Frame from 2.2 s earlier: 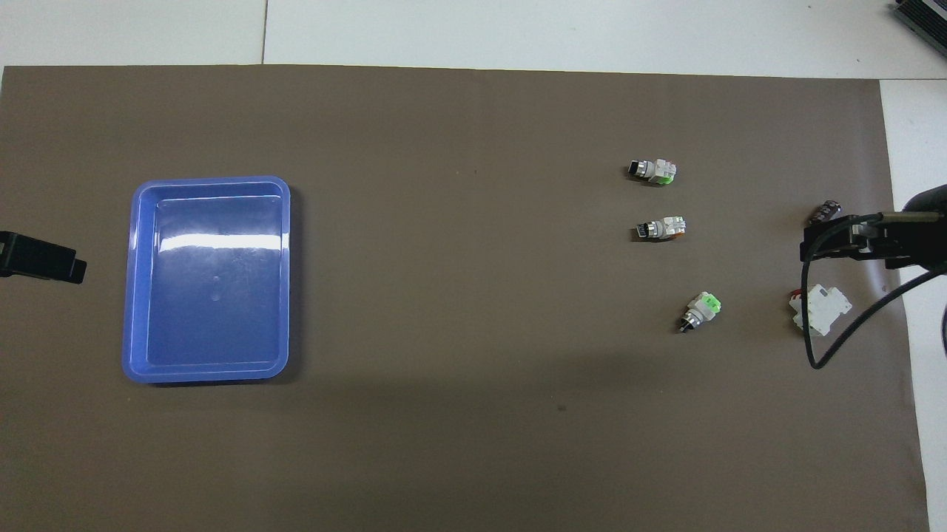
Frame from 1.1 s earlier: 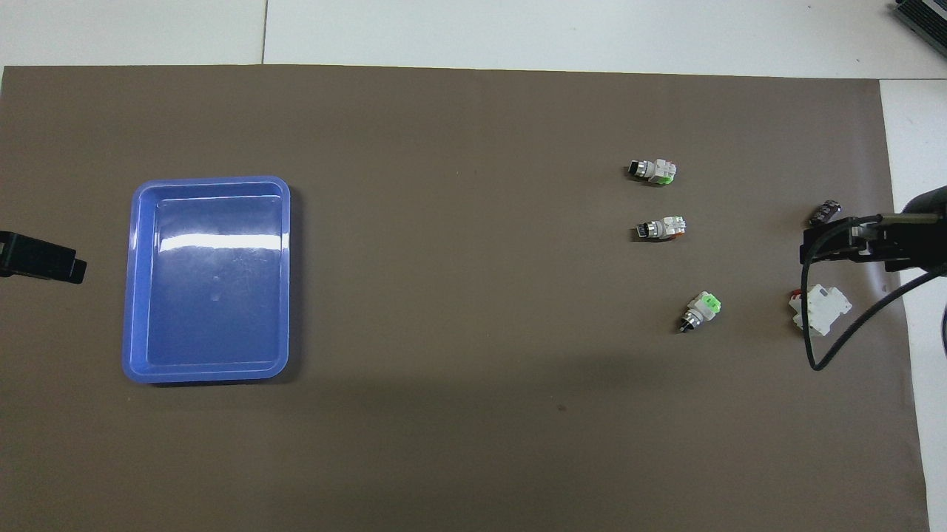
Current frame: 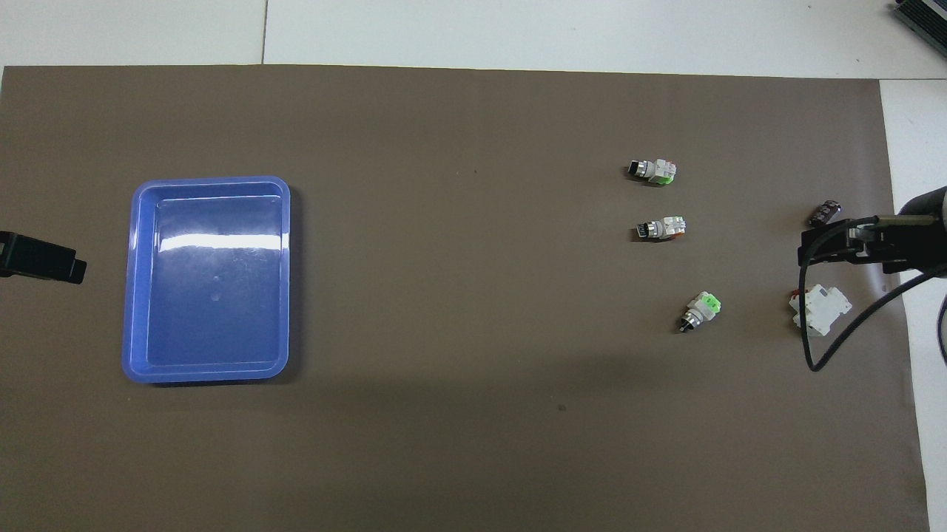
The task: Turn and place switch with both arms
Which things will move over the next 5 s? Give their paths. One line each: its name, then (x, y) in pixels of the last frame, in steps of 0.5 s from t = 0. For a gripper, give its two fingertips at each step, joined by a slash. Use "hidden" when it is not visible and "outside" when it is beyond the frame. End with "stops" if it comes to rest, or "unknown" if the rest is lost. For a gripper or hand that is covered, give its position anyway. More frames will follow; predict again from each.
white and green rotary switch with black knob: (700, 310) (700, 310) (700, 310) (700, 310) (700, 310) (700, 310) (700, 310) (699, 310) (694, 309) (649, 312) (561, 307)
robot's right gripper: (886, 262)/(805, 256) (867, 264)/(789, 268) (808, 274)/(752, 311) (740, 289)/(723, 346) (712, 268)/(722, 321) (690, 269)/(709, 317) (693, 273)/(713, 320) (694, 279)/(712, 322) (695, 293)/(703, 313) (645, 297)/(652, 319) (556, 296)/(557, 322)

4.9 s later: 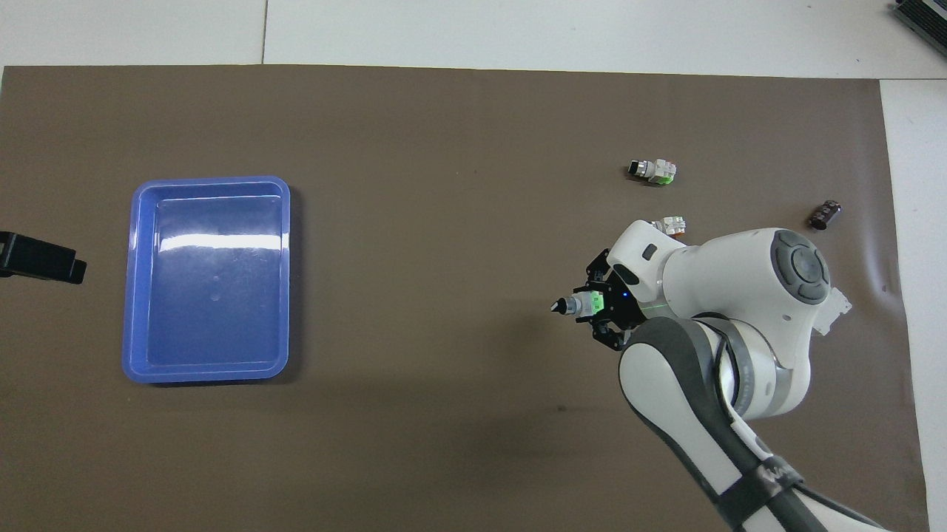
white and green rotary switch with black knob: (580, 304) (510, 315) (455, 331) (394, 338) (369, 344) (365, 342) (359, 345) (358, 338) stops
robot's left gripper: (73, 271)/outside (73, 271)/outside (82, 287)/outside (131, 274)/(48, 284) (207, 256)/(145, 323) (245, 258)/(221, 349) (294, 264)/(293, 350) (300, 285)/(320, 362) (319, 304)/(333, 358) (327, 316)/(333, 345) (319, 321)/(324, 350)
robot's right gripper: (579, 292)/(581, 316) (513, 304)/(510, 332) (465, 322)/(460, 353) (400, 323)/(398, 358) (369, 327)/(367, 363) (369, 325)/(366, 361) (364, 326)/(361, 362) (361, 319)/(357, 355) stops

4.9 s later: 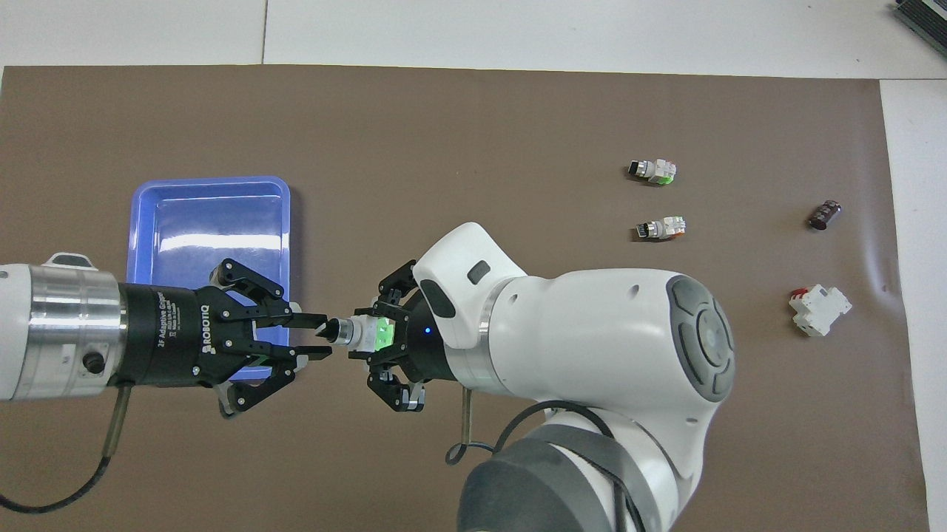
white and green rotary switch with black knob: (357, 332) (357, 331) (357, 330) (357, 331) (355, 335) (355, 341) (354, 343) (352, 344) (351, 344) (348, 352) (319, 352)
robot's left gripper: (319, 321)/(324, 350) (325, 318)/(329, 348) (329, 320)/(332, 337) (330, 321)/(331, 337) (329, 326)/(326, 343) (331, 337)/(327, 346) (330, 342)/(324, 348) (326, 347)/(320, 349) (325, 348)/(318, 348) (324, 356)/(318, 356) (301, 356)/(294, 356)
robot's right gripper: (361, 315)/(356, 351) (361, 313)/(356, 349) (361, 313)/(357, 349) (361, 312)/(357, 348) (359, 316)/(354, 352) (359, 322)/(355, 358) (359, 323)/(355, 360) (356, 326)/(352, 362) (355, 325)/(351, 361) (364, 300)/(355, 367) (420, 260)/(404, 341)

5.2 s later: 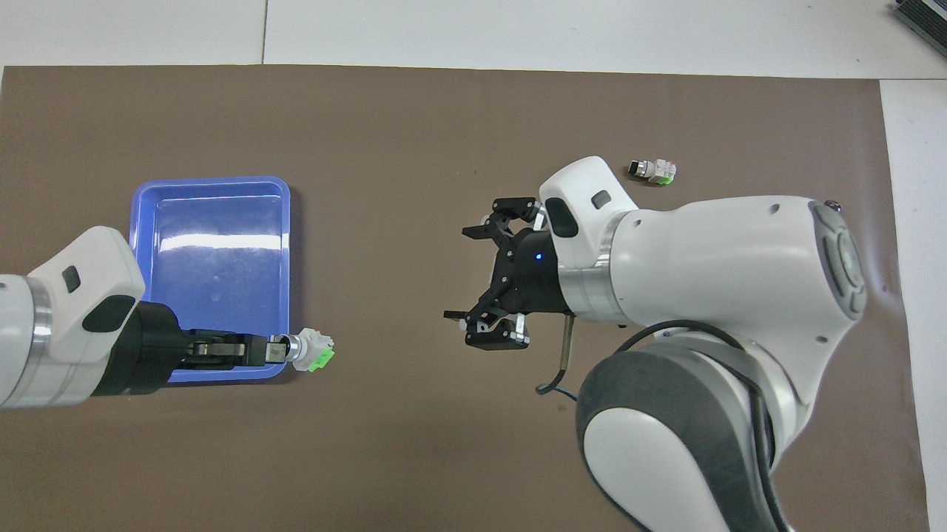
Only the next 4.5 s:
white and green rotary switch with black knob: (305, 350) (243, 329) (213, 314) (235, 305) (253, 310) stops
robot's left gripper: (279, 352)/(273, 352) (220, 332)/(212, 332) (193, 316)/(185, 316) (220, 305)/(213, 304) (240, 310)/(227, 308) (235, 283)/(176, 274) (157, 249)/(82, 239) (124, 241)/(44, 231) stops
robot's right gripper: (467, 235)/(449, 311) (580, 187)/(544, 251) (676, 182)/(610, 213) (847, 196)/(769, 205) (919, 248)/(837, 243) (930, 256)/(847, 253) (937, 261)/(851, 260) stops

